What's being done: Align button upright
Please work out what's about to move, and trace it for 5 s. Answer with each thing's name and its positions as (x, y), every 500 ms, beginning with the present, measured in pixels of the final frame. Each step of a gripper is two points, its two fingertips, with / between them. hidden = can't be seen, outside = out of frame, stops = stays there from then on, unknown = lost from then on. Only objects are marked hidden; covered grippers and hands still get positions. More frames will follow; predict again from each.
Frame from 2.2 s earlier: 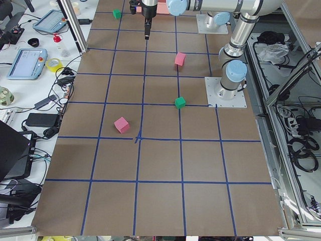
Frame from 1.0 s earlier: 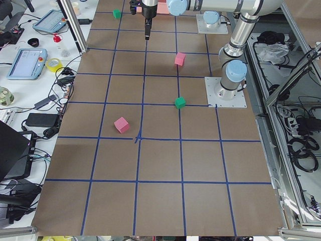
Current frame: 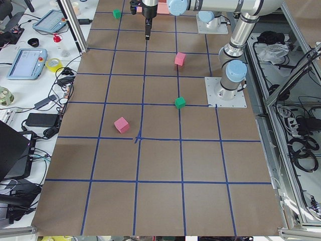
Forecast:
robot's right gripper: outside outside outside (148, 1)/outside (147, 3)/outside (148, 4)/outside (148, 5)/outside (148, 5)/outside (148, 5)/(148, 0) (150, 5)/(150, 2) (152, 0)/outside

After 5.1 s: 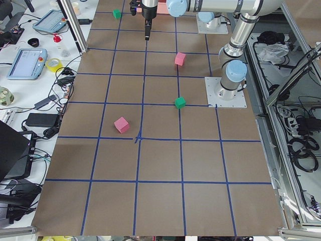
robot's right gripper: outside outside outside outside (137, 22)/(137, 19) (138, 45)/(139, 42) (143, 52)/(143, 49) (144, 52)/(144, 49) (145, 52)/(145, 49) (144, 42)/(145, 35) (145, 7)/(146, 1)

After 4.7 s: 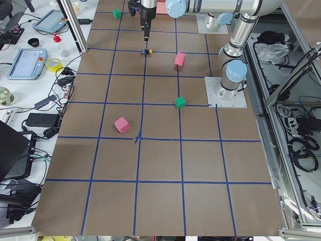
robot's left gripper: (146, 41)/(147, 31) (145, 42)/(145, 32) (145, 42)/(145, 32) (148, 44)/(147, 34) (150, 44)/(149, 34) (150, 48)/(148, 39) (154, 51)/(153, 43) (153, 53)/(153, 46) (150, 54)/(150, 47) (148, 55)/(149, 50) (146, 53)/(146, 50)
robot's right gripper: (144, 30)/(144, 24) outside outside stops

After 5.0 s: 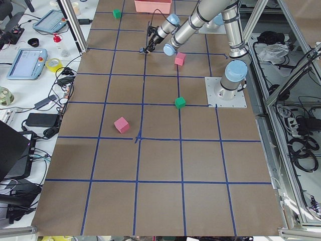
yellow-capped push button: (144, 50) (141, 46) (137, 41) hidden hidden hidden hidden hidden hidden (146, 48) (146, 48)
robot's left gripper: (146, 53)/(146, 50) (137, 51)/(137, 48) (137, 43)/(135, 39) (146, 35)/(142, 33) (148, 38)/(144, 37) (150, 43)/(146, 42) (150, 46)/(146, 45) (150, 45)/(143, 43) (142, 37)/(131, 32) (144, 34)/(136, 24) (154, 36)/(151, 26)

